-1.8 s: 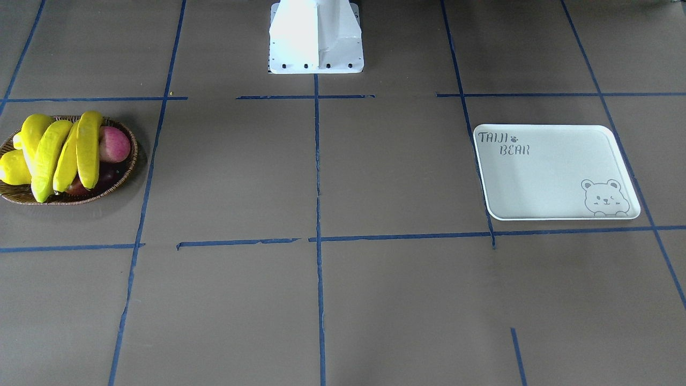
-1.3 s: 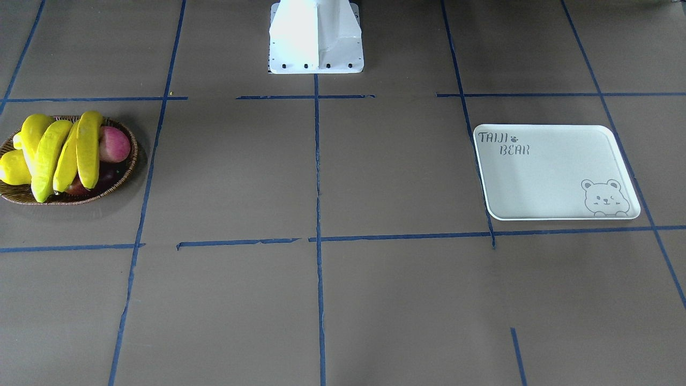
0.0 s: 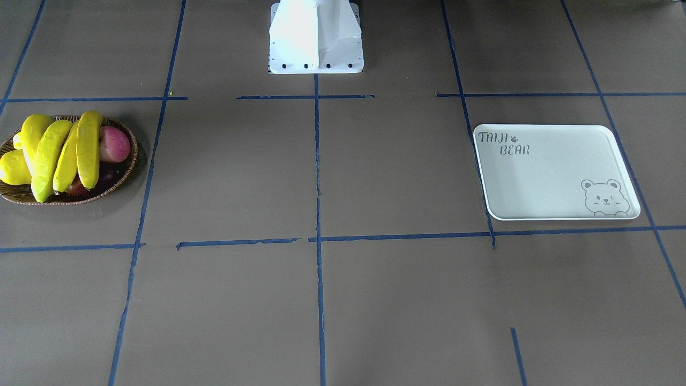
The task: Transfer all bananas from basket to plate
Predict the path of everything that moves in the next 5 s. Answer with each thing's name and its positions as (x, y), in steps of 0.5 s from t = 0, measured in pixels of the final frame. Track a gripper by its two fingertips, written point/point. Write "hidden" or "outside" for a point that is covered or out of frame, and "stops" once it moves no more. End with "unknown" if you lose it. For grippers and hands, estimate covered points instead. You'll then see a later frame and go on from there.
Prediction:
yellow banana: (88, 149) (88, 149) (88, 149) (88, 149) (88, 149) (88, 149) (88, 149) (88, 149) (87, 149) (82, 150) (103, 146)
robot's right gripper: outside outside outside outside (23, 121)/outside (87, 113)/(41, 117) (106, 124)/(62, 128) (110, 128)/(67, 131) (111, 130)/(70, 132) (98, 133)/(80, 134) (85, 122)/(66, 124)

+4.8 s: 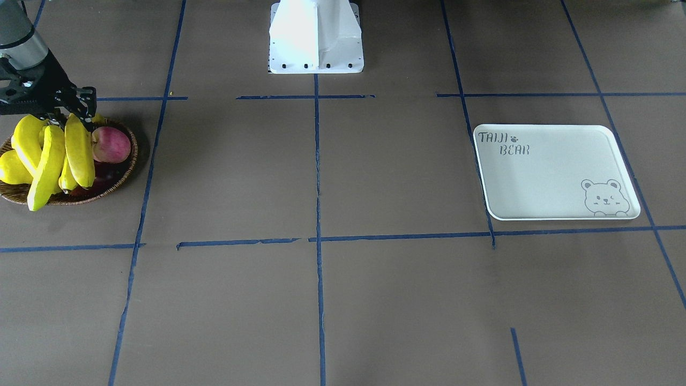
yellow banana: (79, 150) (131, 141) (183, 131) (232, 120) (272, 102) (304, 87) (308, 85) (312, 83) (311, 80) (308, 77) (325, 91)
robot's left gripper: outside outside outside (638, 158)/(615, 159) (513, 151)/(492, 153) (393, 123)/(366, 123) (349, 110)/(319, 107) (326, 97)/(296, 93) (316, 90)/(293, 86) (309, 87)/(298, 84) (325, 102)/(314, 100)
robot's right gripper: (90, 129)/(72, 130) (97, 113)/(79, 116) (170, 115)/(153, 120) (248, 95)/(233, 100) (300, 74)/(285, 82) (315, 63)/(301, 72) (319, 59)/(305, 68) (320, 57)/(306, 67) (321, 56)/(306, 66) (325, 48)/(301, 64) (327, 34)/(294, 59)

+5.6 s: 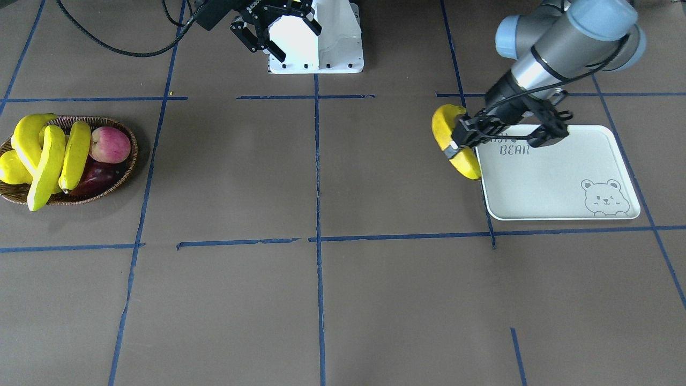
yellow banana: (452, 142) (499, 148) (546, 155) (593, 161) (598, 165) (598, 168) stops
robot's left gripper: (458, 155)/(448, 156) (559, 158)/(549, 160) (590, 171)/(580, 174) (600, 174)/(590, 177) (610, 174)/(591, 179) (620, 163)/(589, 169) (606, 150)/(578, 155) (603, 148)/(574, 152) (596, 144)/(569, 148) (593, 144)/(566, 147) (590, 144)/(563, 148)
robot's right gripper: (319, 34)/(286, 59) (300, 58)/(266, 78) (281, 77)/(244, 93) (274, 80)/(238, 96) (262, 83)/(224, 98) (191, 103)/(150, 115) (101, 94)/(58, 106) (47, 89)/(3, 98) (27, 104)/outside (25, 117)/outside (29, 124)/outside

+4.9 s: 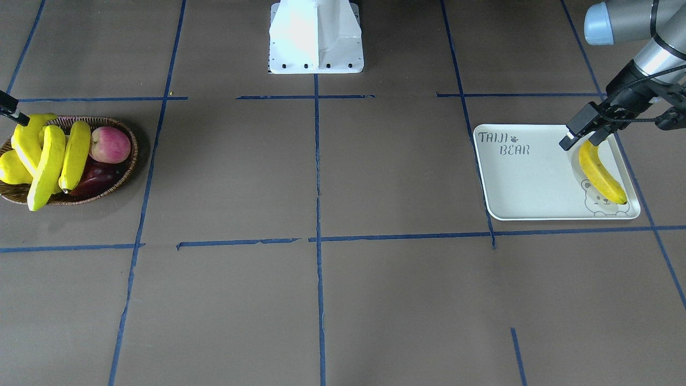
thick yellow banana: (29, 143) (29, 143) (29, 143) (23, 144) (14, 146) (6, 147) (4, 115) (53, 107) (140, 131) (226, 154) (283, 127)
long greenish-yellow banana: (47, 167) (47, 167) (47, 167) (46, 174) (44, 184) (42, 193) (35, 209) (31, 218) stops
robot's left gripper: (591, 144)/(563, 148) (588, 146)/(561, 150) (588, 147)/(560, 151) (587, 148)/(560, 151) (587, 149)/(560, 152) (587, 149)/(559, 152) (585, 150)/(558, 154) (583, 151)/(556, 155) (565, 149)/(540, 153) (522, 143)/(500, 144) (429, 117)/(405, 114)
robot's right gripper: (27, 124)/outside (38, 125)/(7, 131) (40, 128)/(9, 134) (41, 129)/(14, 134) (37, 131)/(24, 134) (8, 128)/outside outside outside (71, 126)/(58, 134) (226, 120)/(211, 127) (309, 87)/(295, 97)

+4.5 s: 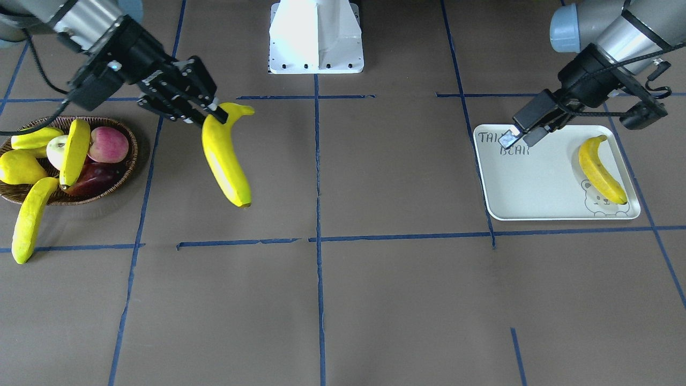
thick yellow banana: (224, 154) (281, 128) (336, 102) (339, 100) (350, 106) (362, 112) (394, 122) (459, 137) (524, 152) (569, 166) (568, 173)
robot's left gripper: (525, 143)/(502, 145) (431, 118)/(407, 115) (373, 116)/(346, 114) (352, 111)/(325, 108) (337, 112)/(322, 111) (341, 118)/(330, 117) (403, 145)/(393, 146) (514, 164)/(504, 166) (561, 172)/(550, 176) (574, 176)/(559, 181) (582, 172)/(552, 181)
robot's right gripper: (222, 121)/(208, 128) (307, 88)/(293, 97) (335, 73)/(321, 83) (338, 70)/(324, 80) (338, 69)/(324, 79) (343, 56)/(313, 79) (334, 45)/(300, 72) (306, 60)/(271, 83) (293, 71)/(258, 92) (287, 76)/(252, 96) (236, 98)/(200, 113)

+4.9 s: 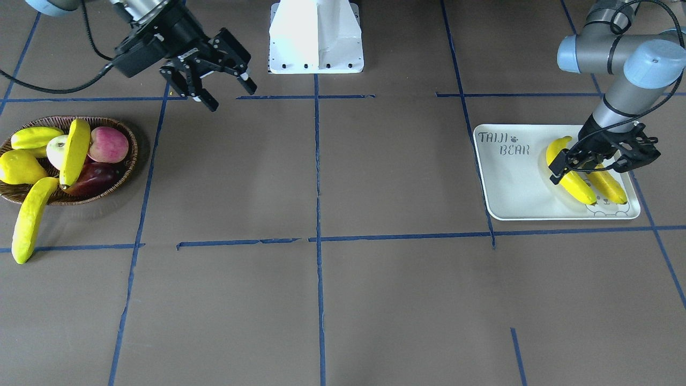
robot's left gripper: (584, 172)/(554, 182) (561, 169)/(533, 178) (548, 169)/(522, 178) (545, 167)/(519, 177) (543, 165)/(518, 175) (541, 165)/(516, 175) stops
robot's right gripper: (254, 92)/(219, 108) (128, 119)/(89, 130) (53, 149)/(11, 146) (41, 186)/outside (39, 193)/outside (60, 191)/(14, 188) (60, 192)/(14, 188) (57, 193)/(13, 190) (42, 196)/(23, 194) outside outside

